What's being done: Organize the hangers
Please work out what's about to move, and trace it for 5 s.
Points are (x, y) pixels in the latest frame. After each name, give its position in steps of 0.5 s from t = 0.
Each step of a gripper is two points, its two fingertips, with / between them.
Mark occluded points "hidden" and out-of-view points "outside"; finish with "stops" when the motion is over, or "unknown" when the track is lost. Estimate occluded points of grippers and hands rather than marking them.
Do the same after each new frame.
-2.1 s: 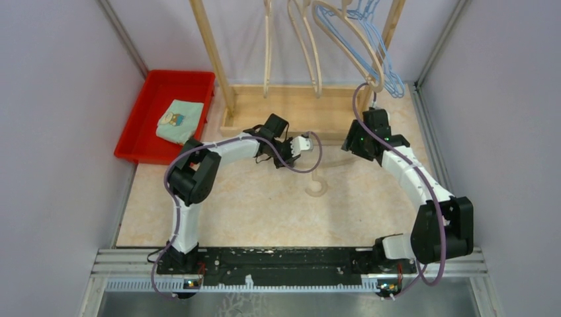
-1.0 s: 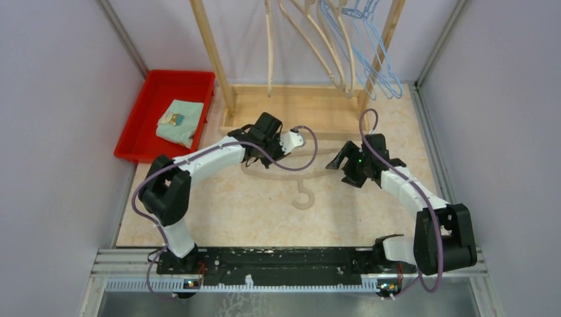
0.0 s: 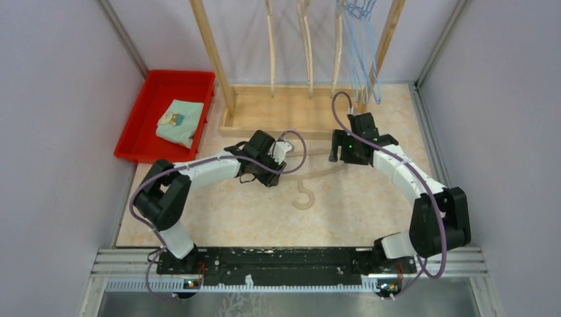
beige hanger: (299, 168) (299, 168) (298, 167) (294, 164) (290, 162) (288, 163) (284, 163) (277, 154) stops
robot's left gripper: (272, 179)/(278, 184) (275, 170)/(280, 181) (280, 176)/(281, 185) (281, 180)/(281, 180) (277, 173)/(277, 173) (276, 174)/(276, 174) (275, 173)/(275, 173) (273, 178)/(273, 178) (269, 177)/(269, 177) (262, 174)/(263, 174) (257, 174)/(258, 174)
robot's right gripper: (330, 159)/(350, 161) (327, 158)/(347, 160) (326, 160)/(345, 162) (326, 160)/(345, 162) (316, 166)/(331, 175) (317, 152)/(328, 165) (317, 151)/(325, 162) (318, 152)/(326, 160) (312, 170)/(327, 170) (306, 165)/(318, 155) (301, 161)/(309, 147)

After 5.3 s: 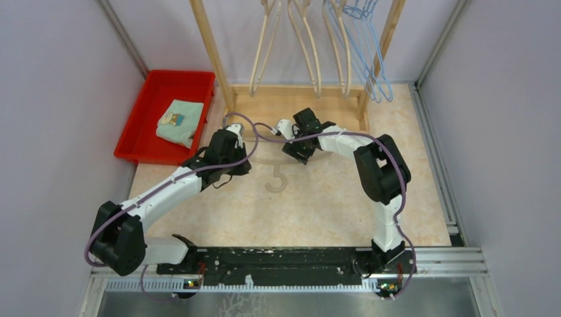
beige hanger: (277, 154) (277, 158) (277, 160) (277, 160) (277, 161) (277, 165) (276, 169) (274, 172) (273, 172) (273, 170) (271, 165)
robot's left gripper: (248, 166)/(250, 166) (234, 170)/(246, 168) (227, 170)/(249, 167) (224, 169)/(245, 164) (217, 170)/(239, 164) (215, 172)/(237, 166) (215, 170)/(236, 163) (224, 186)/(244, 179) (244, 176)/(246, 175) (248, 169)/(248, 169) (253, 158)/(253, 158)
robot's right gripper: (299, 161)/(305, 148) (300, 164)/(306, 151) (297, 164)/(304, 150) (295, 169)/(301, 156) (295, 176)/(301, 165) (293, 173)/(294, 173) (282, 185)/(283, 185) (277, 186)/(278, 185) (276, 185)/(277, 185) (277, 178)/(285, 174) (277, 195)/(290, 187)

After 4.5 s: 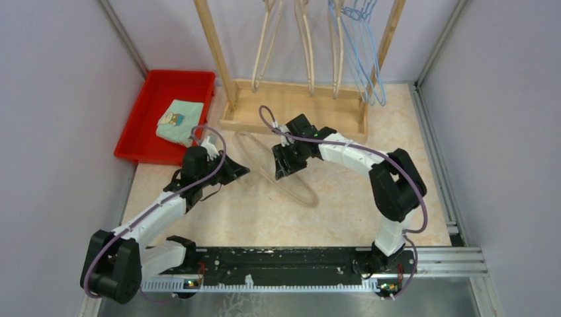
beige hanger: (273, 170) (271, 165) (269, 159) (267, 153) (266, 146) (264, 145) (242, 139) (229, 105) (239, 65) (241, 48) (259, 44)
beige hanger: (267, 41) (266, 40) (266, 40) (266, 40) (266, 39) (266, 39) (266, 39) (266, 39) (266, 39) (267, 39) (279, 39)
robot's left gripper: (248, 169)/(248, 169) (253, 158)/(253, 158) (253, 154)/(253, 153) (252, 149)/(253, 149) (236, 139)/(254, 136) (209, 141)/(230, 138) (207, 145)/(229, 141) (202, 162)/(225, 158) (203, 167)/(225, 164) (201, 172)/(224, 169) (196, 173)/(219, 170)
robot's right gripper: (276, 178)/(285, 175) (277, 195)/(290, 187) (293, 188)/(308, 179) (309, 182)/(310, 182) (302, 185)/(303, 185) (303, 196)/(304, 196) (283, 196)/(284, 195) (257, 167)/(258, 166) (254, 146)/(255, 146) (240, 131)/(242, 131) (239, 111)/(240, 112)

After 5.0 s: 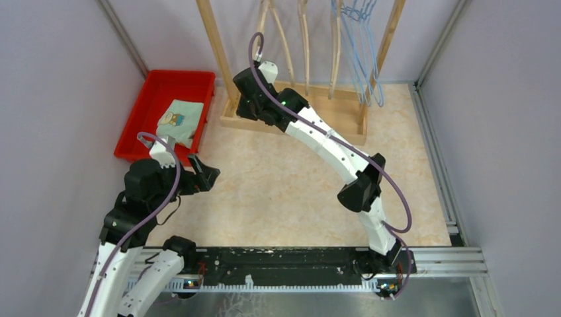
beige hanger: (260, 44) (254, 44) (246, 49) (257, 44) (283, 37) (300, 34) (295, 36) (296, 34) (301, 33) (306, 33) (311, 34)
beige hanger: (280, 39) (278, 38) (285, 37) (285, 38) (303, 36) (320, 35) (324, 35) stops
beige hanger: (304, 43) (305, 43) (305, 43) (305, 42) (313, 40) (330, 39) (336, 39) stops
beige hanger: (336, 45) (336, 45) (336, 45) (336, 45) (337, 45) (344, 43) (348, 43) stops
robot's left gripper: (195, 173)/(218, 170) (196, 171)/(219, 168) (208, 156)/(230, 153) (221, 140)/(243, 138) (224, 126)/(246, 125) (227, 131)/(248, 131) (225, 135)/(246, 134) stops
robot's right gripper: (239, 109)/(241, 109) (244, 109)/(246, 109) (249, 112)/(250, 111) (255, 99)/(256, 99) (273, 80)/(274, 80) (295, 80)/(296, 80) (286, 84)/(287, 84) (290, 77)/(291, 77) (285, 73)/(286, 73) (281, 69)/(295, 72) (291, 74)/(313, 79)

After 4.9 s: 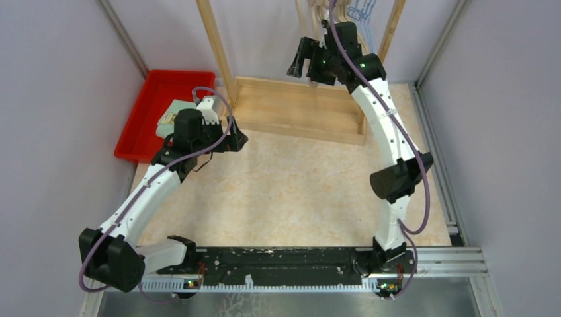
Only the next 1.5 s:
beige hanger: (310, 33) (318, 35) (324, 37) (323, 39)
robot's left gripper: (225, 137)/(247, 138) (225, 140)/(247, 141) (225, 144)/(247, 144) (226, 149)/(247, 150)
robot's right gripper: (289, 73)/(311, 78) (303, 80)/(328, 84) (318, 96)/(346, 97) (316, 153)/(345, 149)

